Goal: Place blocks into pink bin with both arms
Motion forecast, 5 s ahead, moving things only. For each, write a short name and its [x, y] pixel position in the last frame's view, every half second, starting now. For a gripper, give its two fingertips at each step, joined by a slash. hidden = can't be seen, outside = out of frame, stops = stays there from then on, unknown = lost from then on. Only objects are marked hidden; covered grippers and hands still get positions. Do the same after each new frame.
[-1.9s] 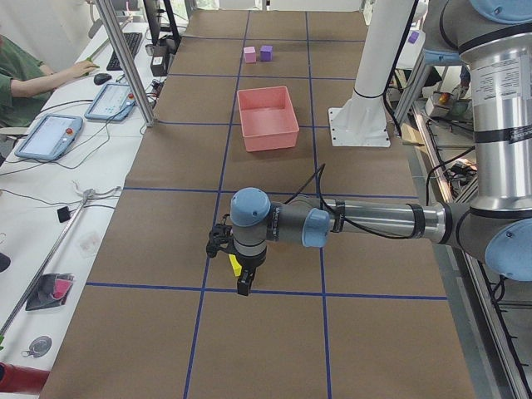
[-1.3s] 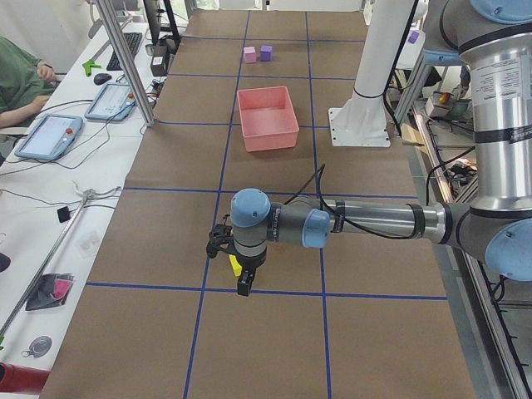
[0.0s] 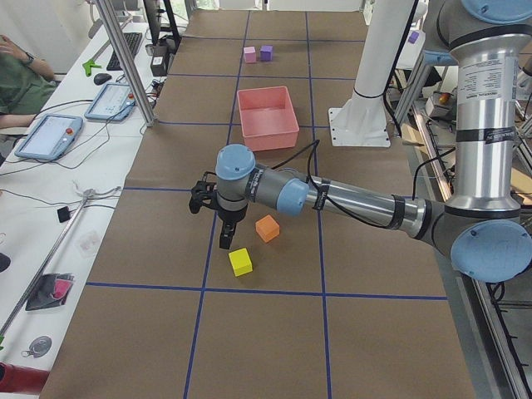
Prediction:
orange block: [267, 229] [267, 229] [267, 229] [267, 229] [267, 229] [267, 224] [268, 220] [258, 181] [251, 139] [250, 117] [253, 104]
robot's left gripper: [228, 243]/[234, 217] [251, 225]/[245, 203] [265, 224]/[255, 206] [272, 229]/[262, 212] [273, 234]/[263, 216] [273, 236]/[264, 220] [273, 226]/[267, 214] [262, 195]/[255, 182] [254, 139]/[246, 128] [257, 113]/[247, 103] [260, 103]/[250, 94]
robot's right gripper: [266, 4]/outside [266, 6]/outside [267, 7]/[265, 0] [266, 6]/[265, 0] [266, 6]/[265, 0] [265, 6]/[264, 0] [263, 6]/[261, 0] [261, 17]/[261, 12] [262, 36]/[263, 30] [265, 48]/[266, 40] [268, 53]/[268, 44]

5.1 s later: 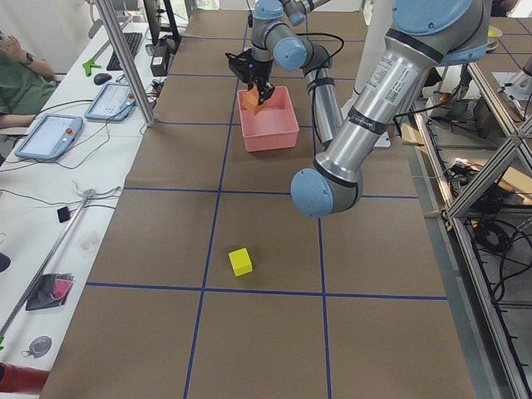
orange block: [254, 101] [258, 96] [262, 92] [264, 91] [262, 102] [259, 111] stops
purple block: hidden hidden hidden [259, 46] [249, 40] [242, 39] [253, 68] [264, 98] [271, 111] [279, 125] [282, 131]
robot's left gripper: [260, 103]/[251, 93] [265, 94]/[256, 85] [269, 88]/[261, 80] [272, 95]/[264, 87] [274, 95]/[266, 83] [252, 123]/[249, 110] [234, 179]/[233, 162] [239, 220]/[237, 200] [243, 244]/[241, 222] [242, 261]/[240, 239] [240, 272]/[237, 250]
robot's right gripper: [268, 54]/[269, 45] [269, 56]/[269, 49] [267, 55]/[267, 50] [262, 44]/[262, 40] [251, 29]/[252, 27] [244, 41]/[245, 39] [259, 78]/[259, 74] [267, 103]/[266, 97] [268, 110]/[268, 102] [265, 105]/[265, 96] [252, 88]/[253, 81]

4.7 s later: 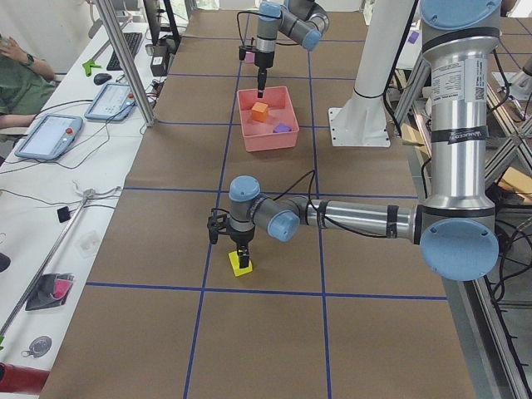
yellow block: [240, 262] [240, 262] [240, 261] [239, 260] [237, 249] [230, 201] [229, 170] [230, 149] [231, 129] [242, 117] [253, 106]
robot's left gripper: [242, 266]/[239, 244] [236, 271]/[232, 249] [235, 272]/[231, 250] [239, 272]/[234, 251] [241, 266]/[236, 249] [234, 218]/[229, 205] [230, 151]/[224, 140] [235, 135]/[228, 124] [235, 134]/[228, 124] [237, 133]/[230, 123] [257, 117]/[249, 108]
robot's right gripper: [260, 99]/[260, 91] [248, 80]/[248, 73] [243, 67]/[243, 60] [237, 56]/[236, 47] [237, 47]/[235, 38] [241, 42]/[238, 32] [239, 46]/[235, 37] [242, 51]/[238, 43] [246, 55]/[244, 47] [250, 60]/[248, 53] [250, 58]/[248, 53]

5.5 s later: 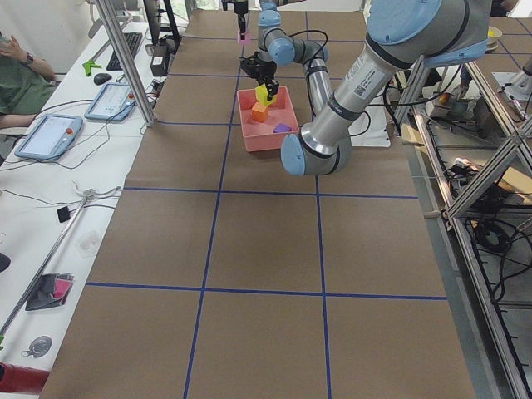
yellow block: [265, 95] [265, 107] [265, 120] [265, 129] stops
pink block: [244, 37] hidden hidden hidden hidden hidden hidden hidden hidden [269, 116] [269, 116]
robot's left gripper: [270, 101]/[262, 93] [267, 107]/[258, 97] [269, 104]/[262, 93] [246, 117]/[244, 104] [227, 144]/[229, 129] [227, 162]/[230, 146] [229, 181]/[232, 163] [223, 189]/[228, 171] [226, 229]/[234, 207] [234, 283]/[242, 253] [244, 299]/[250, 268]
robot's right gripper: [243, 41]/[242, 37] [238, 28]/[238, 26] [239, 34]/[239, 31] [255, 66]/[255, 62] [270, 92]/[269, 87] [268, 102]/[269, 96] [259, 85]/[262, 77] [245, 41]/[245, 32] [248, 9]/[245, 0] [261, 4]/outside outside

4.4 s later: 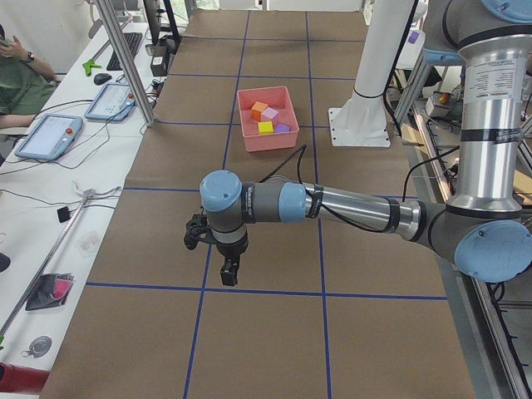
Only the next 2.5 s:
robot's left gripper: [234, 279]/[241, 250] [244, 299]/[250, 268] stops
robot's right gripper: [261, 5]/outside outside outside outside outside [273, 0]/outside

